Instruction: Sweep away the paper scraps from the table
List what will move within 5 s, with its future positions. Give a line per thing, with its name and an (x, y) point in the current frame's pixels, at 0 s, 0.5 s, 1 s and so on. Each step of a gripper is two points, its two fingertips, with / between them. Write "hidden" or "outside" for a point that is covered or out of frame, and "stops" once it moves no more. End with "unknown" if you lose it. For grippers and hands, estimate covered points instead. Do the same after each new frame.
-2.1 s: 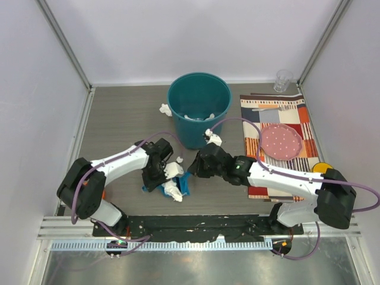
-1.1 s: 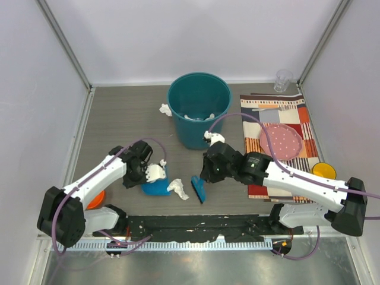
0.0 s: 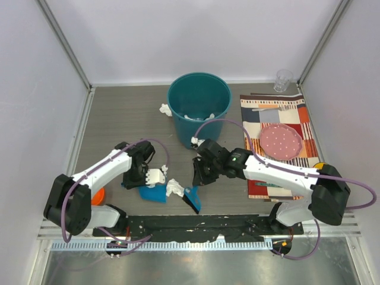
blue dustpan: (149, 191) (155, 183) (161, 173) (158, 156) (145, 106) (165, 75) (173, 69) (132, 61) (109, 113) (118, 124) (121, 131)
blue hand brush: (192, 198) (189, 183) (194, 168) (208, 159) (211, 161) (209, 165) (202, 167) (186, 171) hidden (185, 116) (182, 95)
teal bin: (199, 109) (199, 109) (200, 109) (200, 109) (200, 109) (200, 109) (199, 109) (198, 109) (205, 108) (228, 104) (229, 105)
white paper scrap: (175, 188) (169, 179) (166, 169) (162, 152) (150, 103) (160, 70) hidden (207, 118) (212, 116) (230, 111) (230, 110)
robot's left gripper: (129, 186)/(129, 188) (136, 181)/(136, 183) (143, 178)/(144, 180) (138, 170)/(139, 172) (125, 120)/(127, 122) (152, 86)/(153, 88) (157, 74)/(157, 76) (102, 85)/(104, 87) (93, 131)/(96, 132) (101, 139)/(103, 140) (106, 145)/(107, 147)
robot's right gripper: (195, 185)/(196, 184) (180, 169)/(181, 168) (195, 157)/(196, 157) (208, 149)/(210, 149) (210, 153)/(212, 153) (209, 156)/(210, 156) (207, 158)/(208, 157) (165, 158)/(167, 156) (156, 126)/(157, 125) (184, 121)/(185, 120) (173, 93)/(173, 93)

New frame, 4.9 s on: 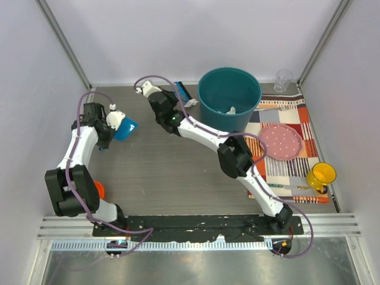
blue dustpan: (121, 131) (122, 132) (122, 132) (123, 134) (124, 141) (122, 142) (124, 148) (133, 150) (139, 149) (142, 151) (145, 148)
blue hand brush: (180, 94) (192, 107) hidden (151, 94) hidden (163, 149) hidden hidden hidden (168, 142) (165, 137)
white paper scrap: hidden hidden (162, 157) (162, 157) (162, 157) hidden (162, 159) (161, 151) (164, 150) (162, 149) (155, 146)
white paper scrap: (191, 103) hidden (161, 114) hidden hidden (151, 145) (152, 145) (155, 142) (158, 140) (156, 137) (147, 145)
robot's left gripper: (105, 145)/(107, 146) (106, 146)/(108, 147) (107, 146)/(109, 147) (107, 149)/(109, 150) (109, 155)/(111, 156) (108, 154)/(109, 155) (99, 147)/(99, 149) (113, 149)/(113, 150) (120, 147)/(120, 149) (123, 152)/(123, 154) (126, 151)/(126, 152)
robot's right gripper: (172, 93)/(173, 92) (180, 106)/(180, 105) (156, 141)/(156, 139) (151, 97)/(152, 96) (166, 133)/(165, 132) (171, 148)/(171, 146) (172, 177)/(172, 175) (173, 160)/(173, 159) (169, 137)/(170, 136) (171, 133)/(172, 132) (158, 133)/(159, 133)

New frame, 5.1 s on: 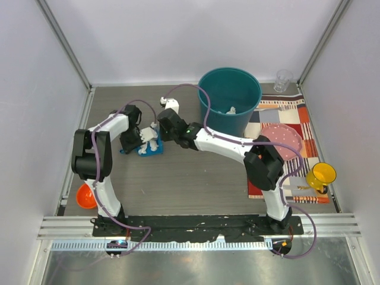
blue dustpan: (147, 146) (146, 137) (149, 96) (184, 72) (214, 67) (224, 63) (222, 60) (192, 67) (157, 114) (162, 164) (165, 168)
blue hand brush: (164, 135) (178, 128) (185, 151) (184, 167) (184, 170) (184, 171) (184, 169) (186, 167) (189, 162) (194, 154) (195, 151)
white paper scrap: (153, 145) (152, 134) (151, 99) hidden hidden hidden hidden hidden hidden hidden hidden
white paper scrap: (144, 148) (143, 139) (145, 102) hidden hidden hidden hidden hidden hidden hidden hidden
robot's left gripper: (128, 151)/(128, 153) (129, 147)/(130, 148) (133, 112)/(134, 114) (157, 83)/(159, 85) (202, 67)/(202, 70) (201, 54)/(201, 56) (201, 55)/(201, 57) (164, 59)/(165, 61) (135, 140)/(136, 142) (143, 170)/(144, 171) (142, 161)/(150, 178)
robot's right gripper: (160, 134)/(162, 133) (178, 124)/(179, 123) (188, 147)/(189, 146) (187, 163)/(188, 162) (185, 168)/(186, 167) (187, 166)/(188, 165) (188, 165)/(189, 164) (191, 163)/(192, 162) (194, 158)/(195, 157) (199, 152)/(201, 151) (199, 155)/(200, 154)

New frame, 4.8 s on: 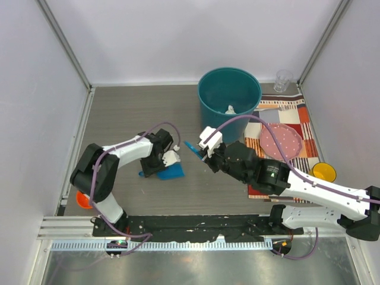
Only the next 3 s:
blue hand brush: (195, 151) hidden (181, 175) stops
robot's left gripper: (145, 171)/(147, 177) (131, 144)/(145, 159) (116, 147)/(135, 153) (118, 144)/(137, 148) (114, 145)/(134, 144) stops
robot's right gripper: (199, 151)/(200, 150) (189, 156)/(190, 154) (173, 186)/(174, 177) (173, 196)/(178, 176) (221, 153)/(240, 147) (260, 145)/(279, 151) (267, 145)/(285, 152)

